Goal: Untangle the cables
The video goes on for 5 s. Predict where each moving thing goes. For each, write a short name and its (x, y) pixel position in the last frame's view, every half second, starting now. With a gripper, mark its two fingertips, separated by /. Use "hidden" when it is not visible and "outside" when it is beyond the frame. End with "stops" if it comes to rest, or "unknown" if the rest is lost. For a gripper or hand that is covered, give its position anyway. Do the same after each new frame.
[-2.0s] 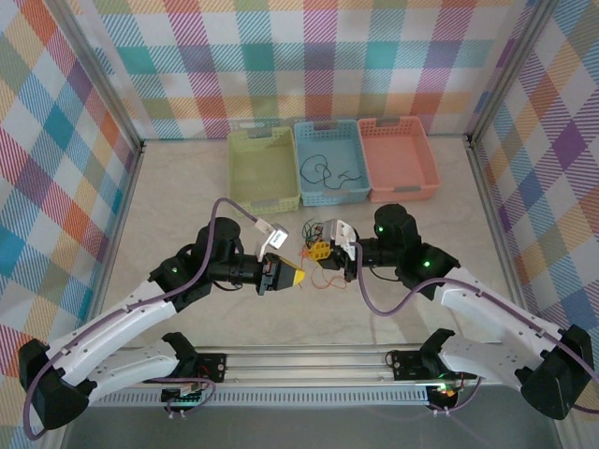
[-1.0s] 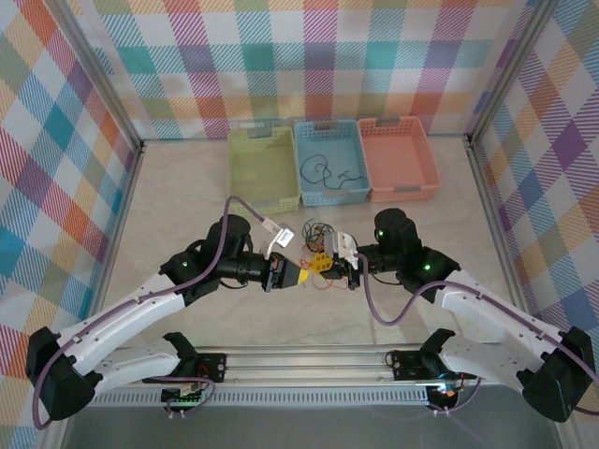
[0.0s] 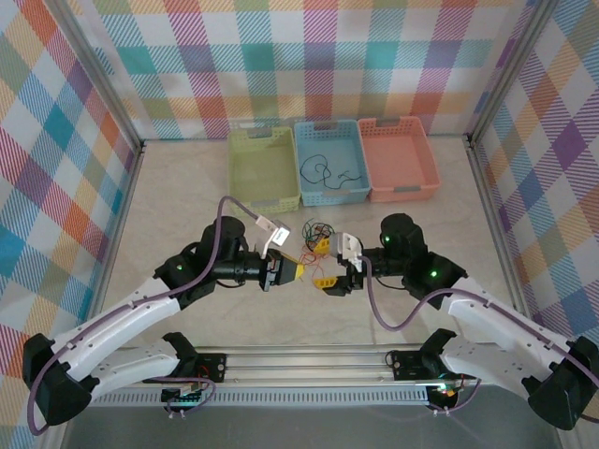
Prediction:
robot's left gripper: (304, 268)/(304, 268) (298, 263)/(298, 263) (298, 258)/(298, 258) (298, 259)/(298, 259) (300, 261)/(300, 261) (307, 258)/(307, 258) (309, 252)/(309, 252) stops
robot's right gripper: (314, 281)/(315, 253) (319, 265)/(323, 244) (305, 256)/(307, 245) (305, 253)/(308, 242) (308, 244)/(308, 244) (308, 241)/(308, 240) (307, 248)/(308, 247) (305, 246)/(305, 245) (301, 245)/(301, 245) (303, 251)/(305, 242) (310, 252)/(314, 237)

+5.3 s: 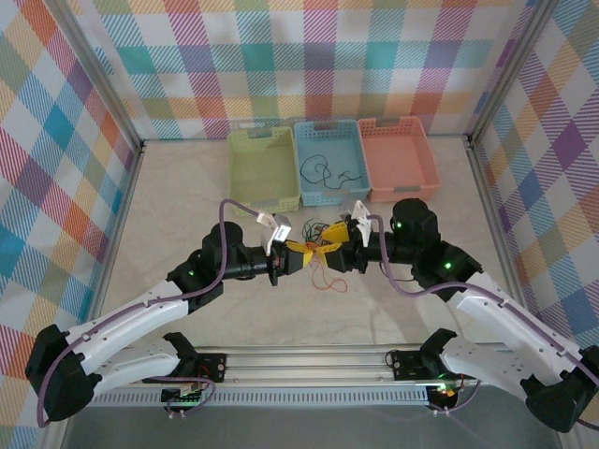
robot's left gripper: (312, 253)/(312, 253) (311, 254)/(311, 254) (311, 254)/(311, 254) (290, 241)/(309, 261) (293, 235)/(306, 257) (310, 248)/(316, 263) (315, 255)/(316, 259) (313, 255)/(313, 255) (312, 252)/(312, 252) stops
robot's right gripper: (317, 251)/(323, 236) (317, 251)/(320, 241) (316, 249)/(316, 248) (319, 245)/(319, 245) (320, 254)/(320, 253) (319, 258)/(319, 257) (319, 259)/(319, 258) (319, 257)/(319, 256) (323, 251)/(323, 250) (324, 249)/(324, 249) (326, 246)/(326, 246)

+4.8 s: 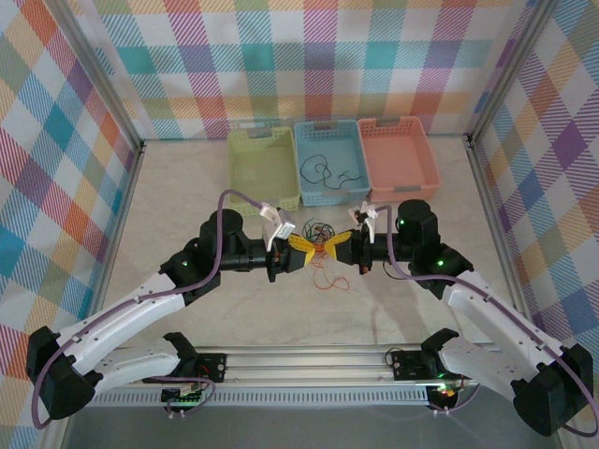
robot's left gripper: (313, 248)/(315, 252) (317, 251)/(317, 251) (310, 248)/(310, 248) (309, 246)/(310, 246) (312, 222)/(324, 242) (318, 244)/(325, 257) (324, 248)/(326, 250) (325, 246)/(325, 246) (320, 248)/(320, 248) (318, 245)/(318, 245) (316, 251)/(316, 251)
robot's right gripper: (326, 247)/(326, 246) (326, 247)/(326, 246) (333, 238)/(333, 238) (346, 235)/(347, 235) (333, 247)/(334, 247) (333, 251)/(333, 251) (332, 252)/(333, 251) (336, 248)/(336, 247) (357, 241)/(361, 242) (337, 257)/(350, 242) (328, 249)/(336, 232)

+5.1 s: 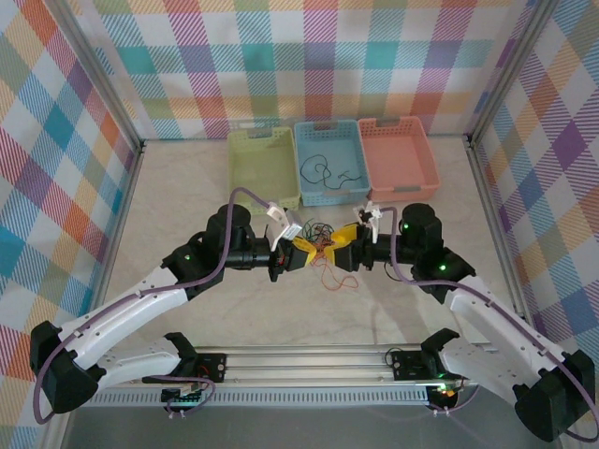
orange cable: (332, 269) (337, 263) (342, 256) (345, 248) (345, 239) (343, 239) (337, 201) (329, 188) (326, 186) (306, 177) (263, 165)
robot's left gripper: (316, 252)/(316, 252) (316, 253)/(316, 253) (317, 250)/(317, 250) (315, 240)/(324, 254) (324, 238)/(340, 258) (340, 233)/(341, 234) (328, 200)/(328, 200) (317, 188)/(317, 189) (315, 189)/(316, 189) (300, 184)/(301, 184) (254, 154)/(254, 154)
robot's right gripper: (325, 250)/(332, 237) (331, 241)/(331, 241) (359, 231)/(359, 231) (362, 232)/(362, 233) (361, 214)/(361, 214) (364, 214)/(364, 214) (355, 220)/(376, 209) (331, 235)/(347, 218) (322, 212)/(341, 201) (331, 204)/(353, 200) (347, 209)/(370, 208)

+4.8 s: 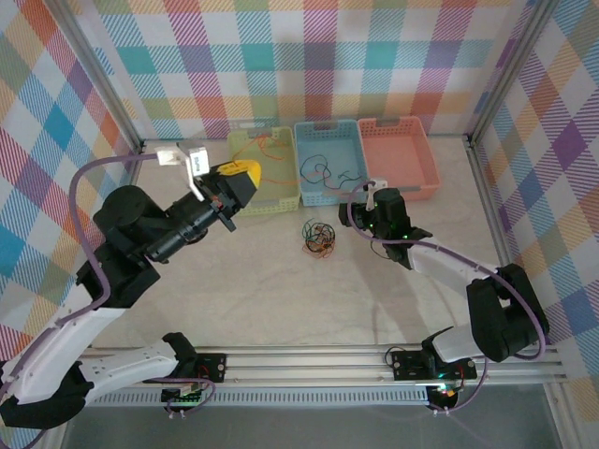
orange cable: (278, 166) (241, 164) (249, 166) (256, 168) (263, 170) stops
robot's left gripper: (262, 165)/(262, 165) (258, 117)/(259, 117) (253, 87)/(253, 87) (262, 119)/(262, 119) (258, 158)/(268, 156) (245, 177)/(264, 171) (255, 230)/(270, 224) (257, 232)/(272, 227) (258, 231)/(273, 227) (259, 233)/(273, 230) (286, 247)/(302, 247)
robot's right gripper: (344, 206)/(367, 204) (348, 211)/(371, 210) (348, 214)/(371, 213) (347, 216)/(369, 215) (345, 219)/(366, 218) (338, 218)/(356, 216) (308, 222)/(321, 219) (302, 225)/(315, 223) (302, 220)/(308, 220) (305, 220)/(305, 220) (309, 223)/(310, 223)

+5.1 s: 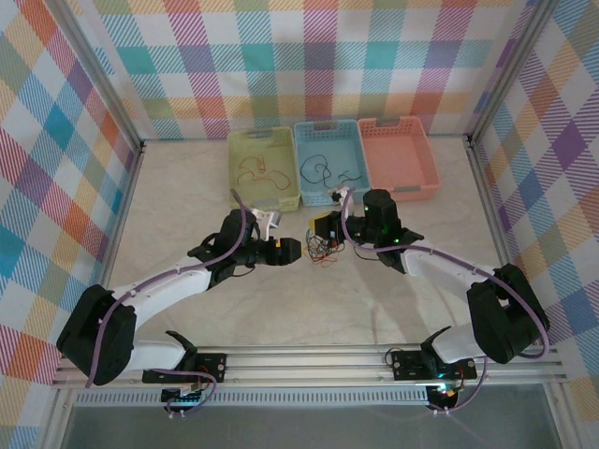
tangled bundle of black, green and orange cables: (324, 245) (326, 245) (329, 244) (331, 244) (329, 246) (344, 239) (345, 241) (346, 243) (347, 243) (345, 243) (340, 246)
robot's left gripper: (288, 248)/(303, 249) (309, 246)/(324, 249) (318, 247)/(336, 252) (322, 244)/(327, 245) (316, 243)/(316, 243) (292, 247)/(292, 248) (307, 253)/(323, 256) (331, 240)/(349, 244) (335, 238)/(350, 240) (337, 237)/(337, 237) (323, 247)/(323, 247)
robot's right gripper: (310, 223)/(310, 222) (314, 219)/(314, 218) (315, 218)/(315, 218) (316, 217)/(316, 217) (317, 217)/(318, 217) (335, 211)/(336, 211) (336, 212)/(337, 212) (336, 212)/(337, 212) (337, 211)/(337, 211) (336, 210)/(337, 210) (343, 210)/(344, 210)

